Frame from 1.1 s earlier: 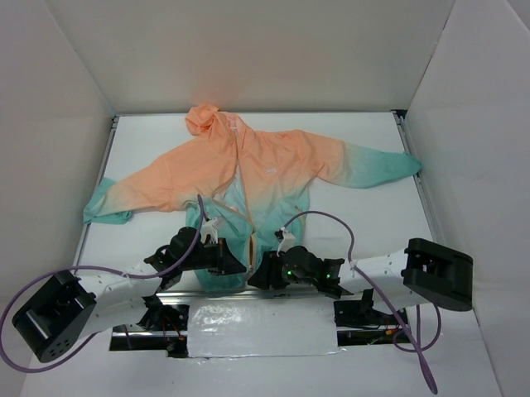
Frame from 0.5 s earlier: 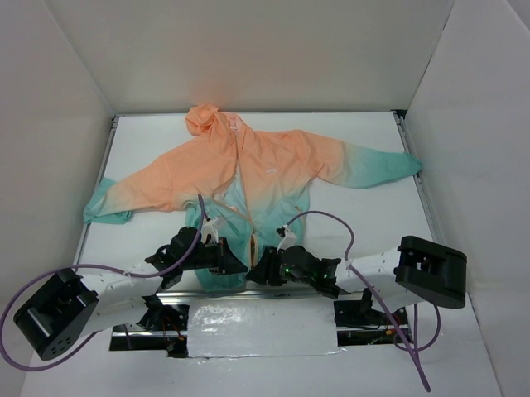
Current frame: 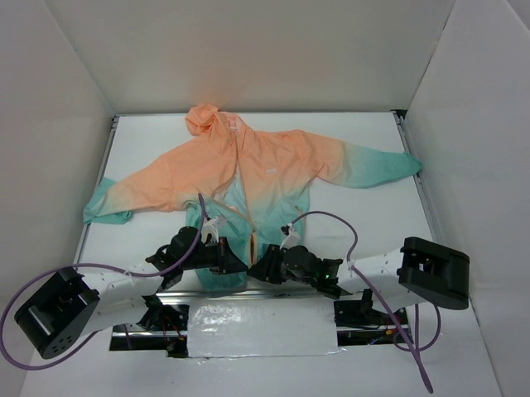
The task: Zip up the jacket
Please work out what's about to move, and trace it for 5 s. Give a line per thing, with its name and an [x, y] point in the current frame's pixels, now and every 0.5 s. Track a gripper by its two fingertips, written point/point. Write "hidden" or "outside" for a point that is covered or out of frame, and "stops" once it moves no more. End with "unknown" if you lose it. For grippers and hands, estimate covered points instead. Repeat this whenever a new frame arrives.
orange and teal jacket: [248, 189] [248, 189] [248, 189] [248, 189] [248, 189] [248, 189] [248, 189] [248, 189] [248, 189] [256, 190] [272, 192]
robot's left gripper: [247, 267]/[247, 267] [247, 266]/[247, 266] [247, 266]/[247, 266] [247, 265]/[247, 265] [247, 265]/[247, 265] [247, 267]/[247, 267] [249, 269]/[249, 269] [250, 268]/[250, 268] [253, 275]/[253, 275] [255, 282]/[255, 282] [248, 281]/[248, 281]
robot's right gripper: [248, 271]/[252, 272] [248, 271]/[250, 271] [248, 273]/[248, 273] [244, 269]/[244, 269] [249, 270]/[249, 270] [252, 270]/[252, 270] [254, 268]/[254, 268] [255, 262]/[255, 262] [259, 219]/[259, 219] [267, 156]/[267, 156] [316, 88]/[316, 88]

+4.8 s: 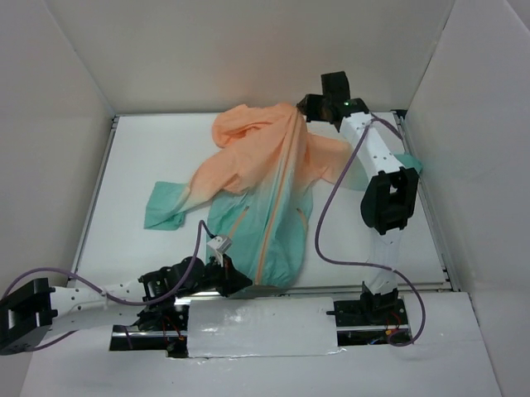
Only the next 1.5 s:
orange and teal jacket: [268, 190] [278, 196] [283, 197] [283, 197]
robot's left gripper: [251, 281]/[251, 281] [240, 289]/[240, 289] [242, 273]/[264, 276] [205, 206]/[233, 199]
robot's right gripper: [300, 106]/[300, 106] [351, 43]/[351, 43] [331, 53]/[335, 78] [329, 78]/[351, 89]

